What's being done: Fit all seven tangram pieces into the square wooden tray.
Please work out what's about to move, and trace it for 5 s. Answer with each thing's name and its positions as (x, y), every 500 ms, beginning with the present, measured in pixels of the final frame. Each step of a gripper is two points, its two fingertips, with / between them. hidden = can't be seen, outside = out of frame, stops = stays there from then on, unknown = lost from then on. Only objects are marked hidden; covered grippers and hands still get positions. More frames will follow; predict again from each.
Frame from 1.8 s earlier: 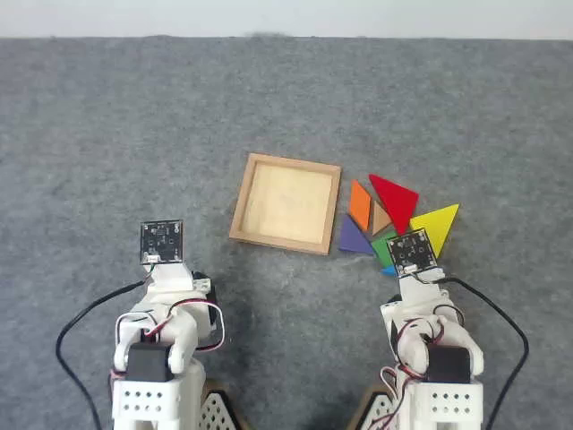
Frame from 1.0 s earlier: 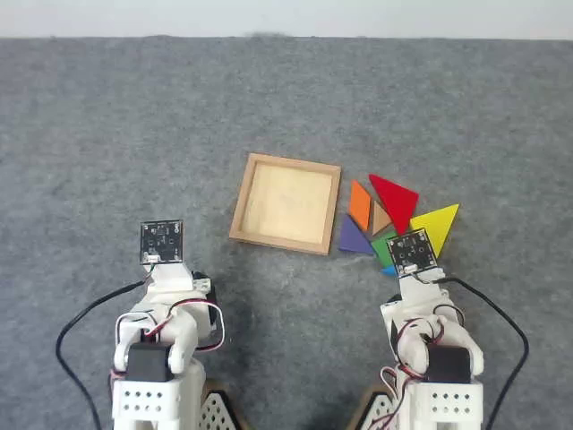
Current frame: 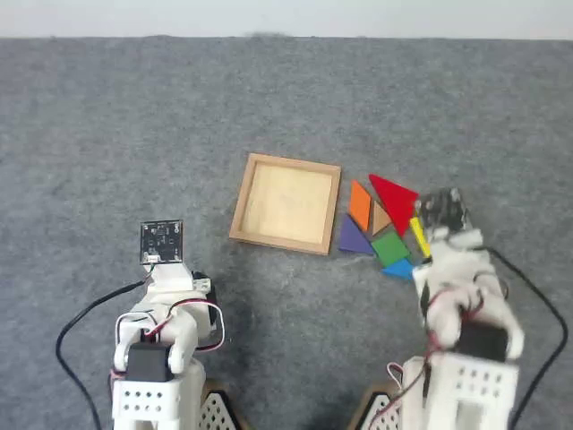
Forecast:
large yellow triangle: (435, 227) (435, 227) (435, 227) (434, 227) (432, 230) (430, 237) (428, 238) (426, 237) (417, 233) (405, 230) hidden
right gripper: (432, 257)/(441, 255) (423, 232)/(441, 233) (415, 211)/(442, 216) (411, 212)/(447, 219) (409, 219)/(449, 228) (402, 234)/(449, 238) (399, 240)/(449, 240) (398, 240)/(445, 239) (391, 238)/(434, 234) (380, 234)/(421, 228) (330, 219)/(366, 205)

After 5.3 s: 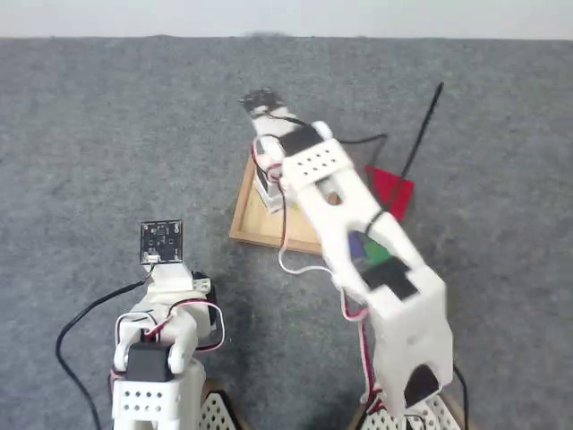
square wooden tray: (286, 203) (286, 203) (286, 203) (286, 203) (286, 203) (286, 203) (286, 203) (285, 203) (283, 202) (284, 204) (300, 217)
large yellow triangle: hidden (292, 189) (291, 189) (291, 189) (291, 189) (291, 189) (291, 189) (290, 189) (288, 188) (288, 190) (299, 203)
purple triangle: (347, 238) (347, 238) (347, 238) (347, 238) (347, 238) (347, 238) (347, 238) (347, 239) (347, 239) (350, 241) (364, 245)
right gripper: (285, 205)/(317, 185) (285, 205)/(303, 174) (287, 202)/(308, 171) (290, 199)/(312, 168) (324, 182)/(351, 159) (340, 218)/(369, 202) (344, 228)/(375, 219) (331, 222)/(359, 215) (325, 222)/(349, 215) (324, 223)/(342, 216) (343, 226)/(353, 222)

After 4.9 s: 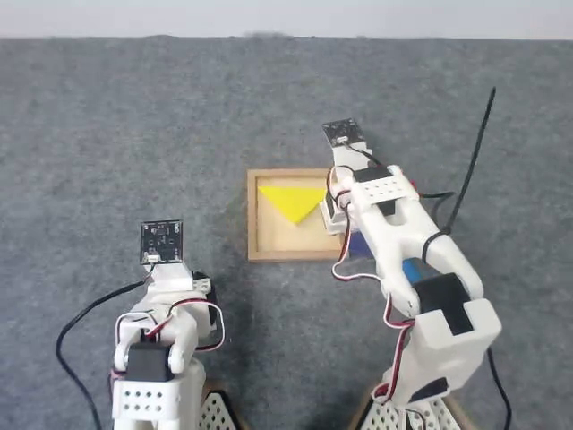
square wooden tray: (297, 214) (311, 228) stops
large yellow triangle: (296, 200) (310, 214) (310, 214) (307, 207) stops
purple triangle: (361, 244) (377, 249) hidden hidden hidden (377, 249) stops
right gripper: (339, 225)/(350, 221) (355, 230)/(366, 227) (328, 238)/(337, 234) (321, 227)/(329, 223) (336, 218)/(345, 214) (392, 213)/(404, 206) (391, 207)/(410, 193) (390, 206)/(414, 186) (389, 204)/(414, 183) (390, 203)/(413, 183) (396, 198)/(416, 181)

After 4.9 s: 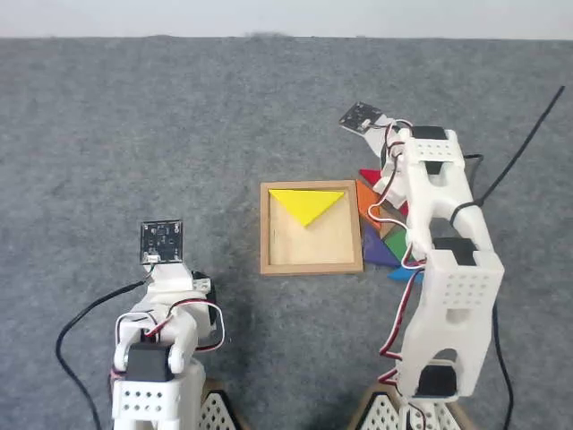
large red triangle: (392, 189) (406, 194) (406, 194) (409, 194) (413, 194) (418, 195) (423, 197) (424, 199) (424, 201) (426, 213) (428, 222)
green square: (402, 245) (402, 245) (402, 245) (402, 245) (402, 245) (402, 245) (402, 245) (402, 245) (402, 245) (405, 251) (409, 257)
right gripper: (393, 200)/(413, 183) (410, 192)/(429, 176) (403, 202)/(425, 182) (401, 203)/(427, 181) (400, 205)/(428, 180) (407, 194)/(435, 169) (415, 193)/(443, 170) (413, 202)/(442, 179) (400, 211)/(432, 187) (406, 226)/(437, 205) (412, 237)/(443, 217)

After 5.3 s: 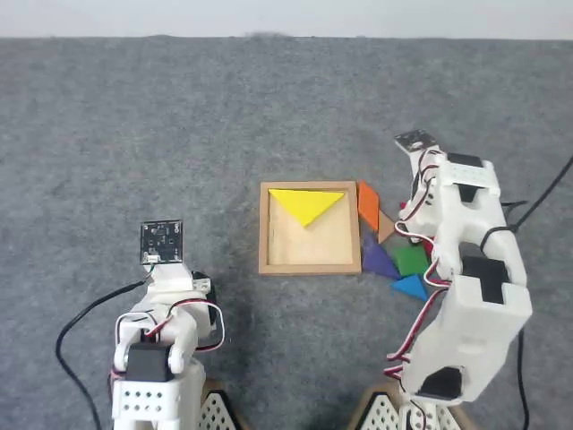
large red triangle: (430, 225) (424, 222) (412, 218) (410, 216) (411, 212) (412, 208) (413, 207) (414, 206) (432, 205) (437, 200) (434, 192)
small tan triangle: (385, 227) (385, 227) (385, 226) (385, 223) (386, 219) (387, 216) hidden hidden (387, 215) stops
right gripper: (415, 240)/(446, 219) (410, 236)/(440, 216) (402, 230)/(431, 209) (401, 224)/(430, 204) (402, 221)/(431, 200) (402, 218)/(431, 196) (391, 217)/(420, 194) (372, 217)/(401, 193) (419, 220)/(447, 196) (432, 211)/(459, 186) (430, 204)/(455, 180)

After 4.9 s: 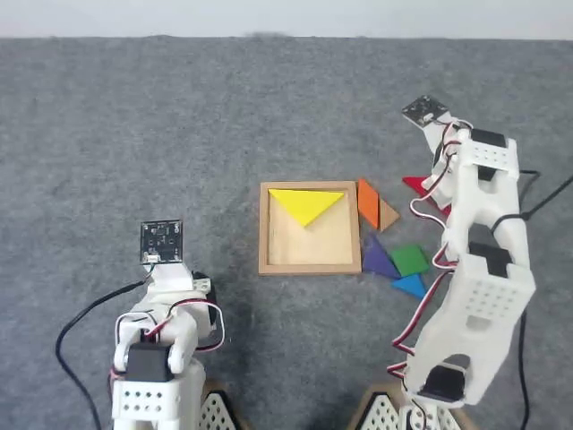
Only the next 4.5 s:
large red triangle: (436, 193) (428, 191) hidden hidden (416, 202) hidden (415, 185) (408, 191) (408, 191) (410, 185)
small tan triangle: (387, 215) (387, 215) hidden hidden hidden (389, 209) (402, 213) (410, 226) stops
right gripper: (431, 203)/(457, 179) (426, 206)/(448, 181) (413, 222)/(435, 198) (399, 239)/(422, 215) (392, 222)/(415, 199) (388, 208)/(411, 184) (398, 206)/(422, 182) (404, 218)/(428, 193) (405, 209)/(427, 183) (404, 202)/(424, 176)

